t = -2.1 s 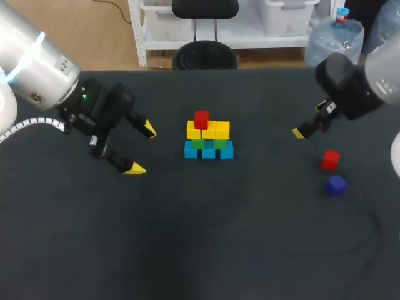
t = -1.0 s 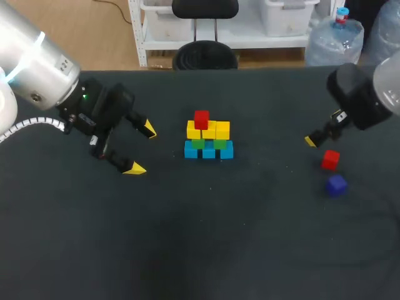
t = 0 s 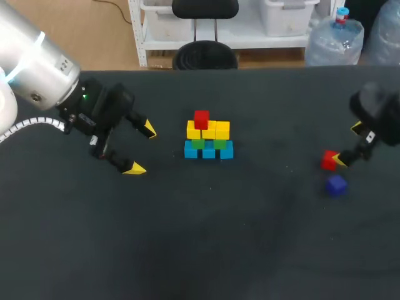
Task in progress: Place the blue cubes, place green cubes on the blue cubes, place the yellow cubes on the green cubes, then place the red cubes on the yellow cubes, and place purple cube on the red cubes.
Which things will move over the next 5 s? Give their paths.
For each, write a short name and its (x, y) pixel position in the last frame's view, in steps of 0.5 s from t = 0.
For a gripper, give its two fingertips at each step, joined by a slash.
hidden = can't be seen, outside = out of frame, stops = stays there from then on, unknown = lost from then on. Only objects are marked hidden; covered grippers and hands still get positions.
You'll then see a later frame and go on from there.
red cube: (330, 160) (330, 160) (330, 160) (330, 160) (330, 160) (329, 157) (325, 145) (307, 129) (282, 119) (259, 113) (240, 111)
robot's right gripper: (338, 159)/(356, 132) (341, 161)/(351, 131) (342, 170)/(348, 141) (339, 172)/(344, 144) (336, 171)/(340, 147) (333, 163)/(335, 150) (329, 153)/(331, 144) (311, 133)/(312, 123) (279, 122)/(280, 112) (259, 117)/(260, 107) (242, 116)/(243, 107)

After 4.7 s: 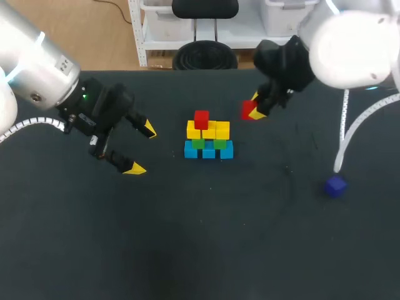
red cube: (249, 111) (234, 111) (224, 115) (220, 117) (219, 118) (218, 119) stops
robot's right gripper: (253, 116)/(253, 107) (237, 117)/(238, 107) (228, 121)/(229, 112) (224, 124)/(225, 115) (222, 124)/(223, 115) (222, 125)/(223, 116) (220, 125)/(221, 116) (220, 125)/(220, 116) (220, 126)/(221, 117) stops

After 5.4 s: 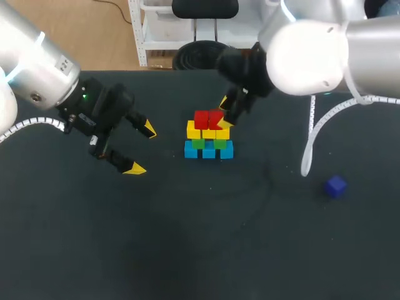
purple cube: (336, 186) (336, 186) (336, 186) (336, 186) (336, 186) (336, 186) (336, 186) (336, 186) (334, 182) (326, 163) (302, 141)
robot's right gripper: (222, 125)/(223, 110) (242, 127)/(242, 99) (295, 131)/(282, 102) (332, 153)/(308, 124) (352, 166)/(324, 138) (355, 182)/(326, 154) (358, 197)/(329, 168) (354, 199)/(326, 170) (343, 189)/(331, 177) (332, 166)/(325, 156) (308, 142)/(305, 131)

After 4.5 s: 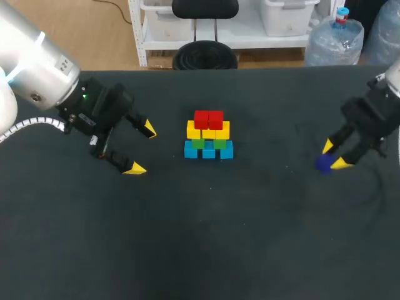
purple cube: (326, 163) (302, 141) (279, 119) (252, 119) (232, 111) (225, 109) (218, 108) (211, 107) (210, 108) stops
robot's right gripper: (332, 166)/(325, 156) (308, 142)/(305, 131) (282, 124)/(282, 113) (255, 124)/(255, 114) (235, 116)/(236, 106) (218, 112)/(219, 103) (215, 113)/(216, 103) (216, 111)/(216, 102) (214, 112)/(214, 103) stops

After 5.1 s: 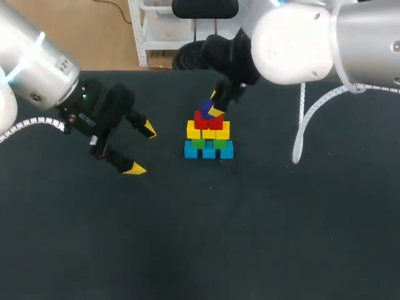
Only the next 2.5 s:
robot's right gripper: (213, 114)/(214, 105) (213, 114)/(214, 105) (213, 114)/(214, 105) (213, 114)/(214, 104) (213, 115)/(215, 103) (216, 115)/(219, 88)

